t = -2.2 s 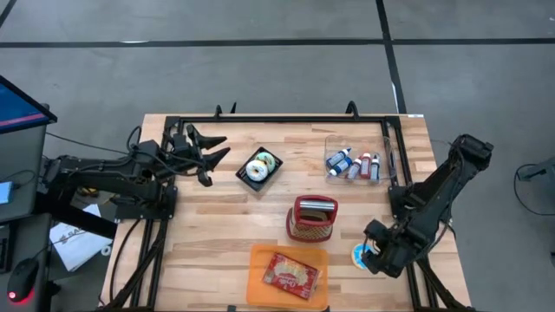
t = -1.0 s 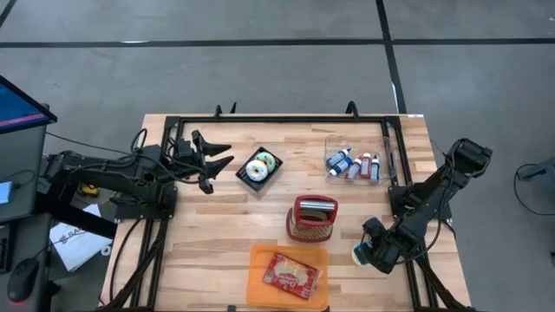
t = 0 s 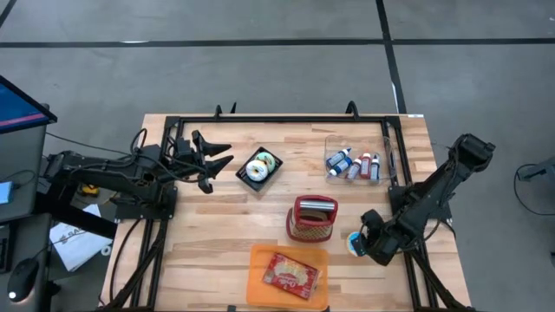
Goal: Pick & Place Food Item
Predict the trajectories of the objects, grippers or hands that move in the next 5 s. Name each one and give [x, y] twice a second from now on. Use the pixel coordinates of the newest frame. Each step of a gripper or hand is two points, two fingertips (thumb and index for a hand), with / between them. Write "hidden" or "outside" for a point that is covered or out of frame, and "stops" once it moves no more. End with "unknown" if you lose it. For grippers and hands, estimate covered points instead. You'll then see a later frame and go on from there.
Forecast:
blue frosted donut: [358, 244] [356, 232] [355, 220] [339, 169] [313, 132] [281, 123] [270, 124] [269, 124] [258, 119] [238, 150] [242, 166]
robot's left gripper: [231, 146]/[234, 155] [231, 146]/[233, 155] [232, 146]/[234, 156] [236, 145]/[238, 154] [251, 132]/[256, 144] [262, 124]/[270, 139] [260, 118]/[269, 132] [261, 121]/[265, 126] [257, 120]/[259, 123] [232, 143]/[234, 146] [239, 162]/[239, 167]
robot's right gripper: [359, 243]/[368, 239] [359, 243]/[368, 239] [355, 220]/[360, 218] [342, 169]/[346, 168] [318, 126]/[323, 123] [280, 121]/[284, 116] [272, 123]/[276, 118] [272, 123]/[276, 118] [269, 129]/[276, 119] [277, 128]/[286, 117] [276, 133]/[285, 122]

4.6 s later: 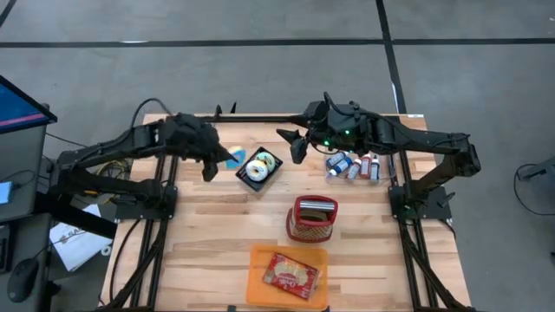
blue frosted donut: [234, 158] [244, 168] [251, 171] [254, 172] stops
robot's left gripper: [230, 152]/[232, 155] [242, 163]/[241, 168] [251, 168]/[249, 173] [255, 172]/[253, 177] [256, 156]/[252, 167] [253, 164]/[249, 174] [252, 171]/[252, 172] [253, 173]/[252, 175] [253, 168]/[252, 172] [254, 159]/[253, 170] [255, 161]/[255, 167]
robot's right gripper: [278, 129]/[287, 118] [277, 133]/[286, 123] [278, 132]/[287, 122] [279, 133]/[288, 124] [279, 137]/[289, 128] [279, 137]/[289, 128] [279, 137]/[289, 128] [275, 141]/[284, 132] stops

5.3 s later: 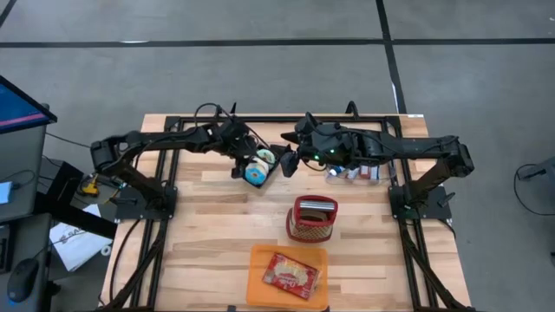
robot's left gripper: [257, 158]/[256, 163] [255, 151]/[255, 158] [239, 173]/[239, 180] [230, 183]/[230, 190] [225, 181]/[226, 188] [223, 176]/[224, 182] [221, 176]/[221, 184] [223, 179]/[224, 186] stops
robot's right gripper: [272, 145]/[281, 136] [275, 152]/[284, 142] [287, 164]/[296, 153] [295, 167]/[305, 158] [317, 163]/[327, 155] [333, 157]/[342, 148] [336, 158]/[346, 149] [333, 137]/[342, 123] [335, 112]/[341, 99] [343, 129]/[348, 120] [347, 162]/[351, 152]

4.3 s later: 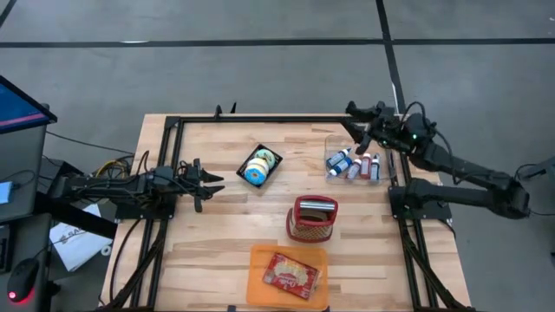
gloved human hand: outside outside outside outside outside outside outside outside [4, 282]/[18, 269] [5, 278]/[20, 264] [6, 275]/[22, 258]
robot's right gripper: [339, 118]/[344, 108] [346, 147]/[351, 138] [352, 185]/[351, 172] [350, 194]/[349, 181] [348, 185]/[349, 171] [346, 192]/[346, 179] stops

